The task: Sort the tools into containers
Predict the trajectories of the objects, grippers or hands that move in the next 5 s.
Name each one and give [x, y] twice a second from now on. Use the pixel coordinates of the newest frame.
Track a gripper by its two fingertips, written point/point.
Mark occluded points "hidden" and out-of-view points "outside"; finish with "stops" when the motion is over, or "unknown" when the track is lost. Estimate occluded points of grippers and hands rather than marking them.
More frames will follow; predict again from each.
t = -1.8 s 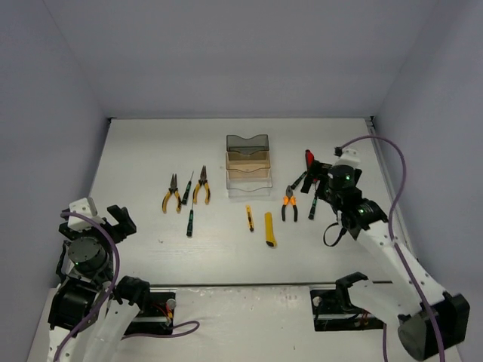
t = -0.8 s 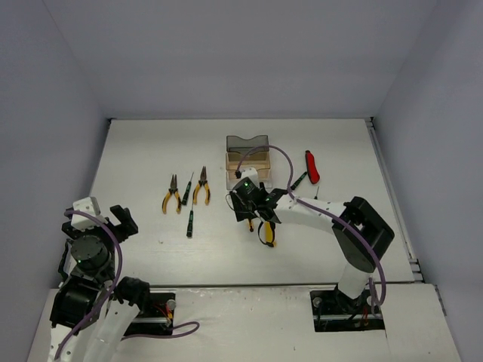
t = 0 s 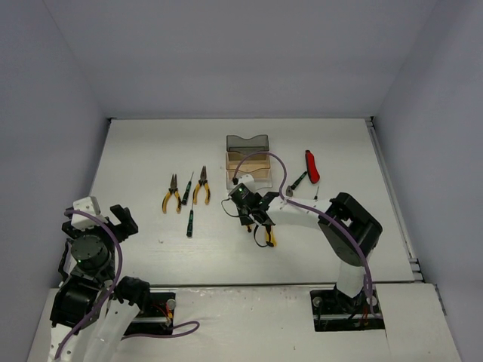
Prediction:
small yellow utility knife: [248, 219] [247, 219] hidden hidden hidden hidden [250, 151] stops
large yellow utility knife: [269, 229] [269, 229] [269, 229] [269, 229] [269, 229] [269, 229] [269, 229] [269, 229] [269, 229] [269, 229] [261, 223]
robot's right gripper: [247, 218]/[249, 218] [239, 216]/[241, 216] [242, 140]/[243, 139] [242, 142]/[243, 140] [243, 146]/[243, 144] [246, 147]/[248, 136] [254, 141]/[268, 129] [265, 201]/[286, 198] [265, 217]/[283, 217] [266, 225]/[276, 225] [262, 229]/[266, 228]

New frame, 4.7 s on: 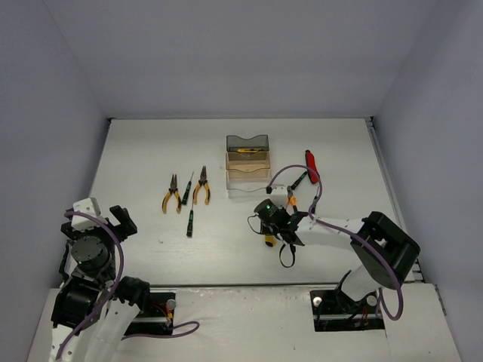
large yellow utility knife: [269, 229] [255, 218] hidden hidden hidden [250, 150] stops
red utility knife: [312, 166] [312, 166] hidden [312, 166] [312, 166] [312, 166] [312, 166] [312, 166] [309, 160] [300, 141] [263, 128]
robot's right gripper: [267, 225]/[271, 225] [250, 216]/[253, 214] [258, 151]/[260, 148] [245, 141]/[245, 137] [242, 150]/[242, 142] [256, 131]/[264, 118] [310, 142]/[330, 141] [304, 160]/[318, 161] [306, 162]/[312, 162] [299, 146]/[305, 144] [252, 123]/[254, 117]

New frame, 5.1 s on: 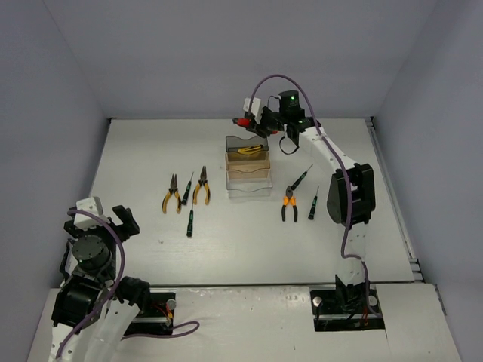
red utility knife: [254, 126] [250, 133] [245, 140] [244, 142] [244, 148] stops
black and green screwdriver: [314, 204] [314, 204] [314, 204] [314, 204] [314, 204] [314, 204] [314, 204] [314, 204] [314, 203] [312, 197] [298, 152]
robot's left gripper: [101, 215]/[127, 207] [102, 215]/[128, 207] [103, 215]/[129, 207] [103, 215]/[129, 207] [103, 215]/[129, 207] [100, 216]/[127, 208] [99, 206]/[126, 197] [107, 195]/[134, 187] [109, 199]/[136, 192] stops
robot's right gripper: [247, 128]/[249, 121] [239, 137]/[240, 132] [236, 144]/[237, 138] [236, 145]/[237, 137] [238, 144]/[240, 133] [279, 122]/[290, 113] [312, 153]/[338, 156] [314, 190]/[327, 196] [314, 207]/[321, 210] [315, 205]/[316, 206] [296, 154]/[297, 153]

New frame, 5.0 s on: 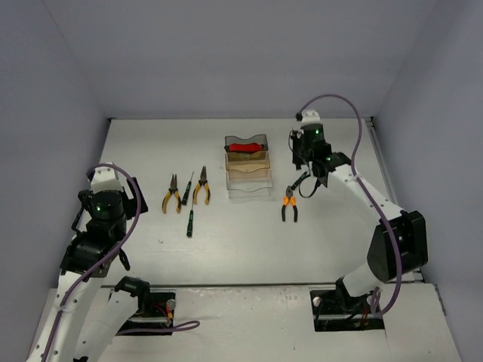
black and green screwdriver: [298, 152] hidden [240, 164] stops
black and green screwdriver: [301, 177] [301, 177] [301, 177] [301, 177] [301, 177] [302, 177] [304, 172] [300, 160] [280, 162] [261, 163] [250, 164]
robot's left gripper: [110, 200]/[136, 193] [110, 201]/[136, 194] [110, 201]/[137, 194] [110, 201]/[136, 194] [110, 201]/[137, 194] [110, 201]/[137, 194] [111, 201]/[137, 195] [113, 201]/[139, 195] [114, 201]/[140, 195] [117, 201]/[143, 196] [141, 198]/[165, 194]
robot's right gripper: [296, 153]/[297, 153] [254, 154]/[255, 152] [243, 163]/[243, 159] [262, 147]/[266, 142] [299, 163]/[312, 165] [299, 180]/[307, 183] [304, 178]/[306, 180] [293, 144]/[294, 143] [250, 147]/[251, 146] [247, 161]/[249, 154] [253, 147]/[257, 138]

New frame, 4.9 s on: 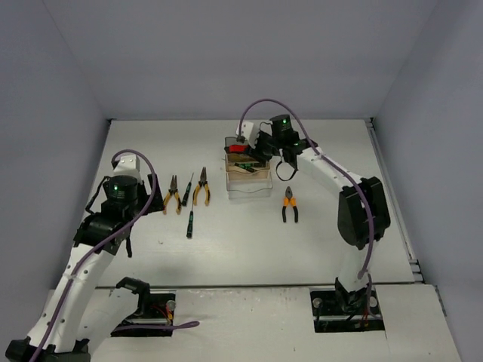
black and green screwdriver: [190, 220] [190, 220] [190, 221] [191, 222] [209, 182] [227, 150] hidden hidden hidden hidden [244, 161]
robot's left gripper: [134, 198]/[158, 194] [176, 208]/[193, 206] [184, 216]/[193, 215] [191, 215]/[191, 215] [204, 177]/[204, 177] [223, 139]/[223, 139] [232, 141]/[232, 141] [240, 146]/[241, 145] [242, 152]/[248, 147] [230, 153]/[242, 145] [179, 149]/[194, 144]
robot's right gripper: [250, 154]/[253, 145] [285, 161]/[294, 156] [296, 190]/[306, 186] [295, 191]/[306, 187] [296, 191]/[307, 187] [297, 190]/[309, 187] [297, 191]/[309, 187] stops

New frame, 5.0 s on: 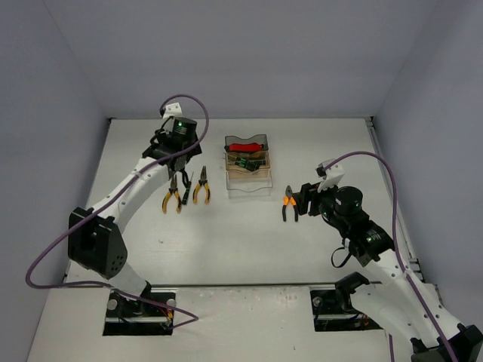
black and green screwdriver: [187, 189] [187, 189] [187, 189] [186, 189] [185, 172] [218, 149] [238, 146] [249, 147] [252, 156] [250, 160] [250, 161]
robot's left gripper: [176, 150]/[190, 146] [178, 171]/[186, 172] [187, 180]/[192, 181] [190, 184]/[190, 184] [187, 169]/[187, 169] [210, 131]/[210, 131] [234, 136]/[235, 136] [247, 138]/[247, 137] [244, 146]/[248, 143] [218, 143]/[234, 137] [167, 158]/[187, 157]

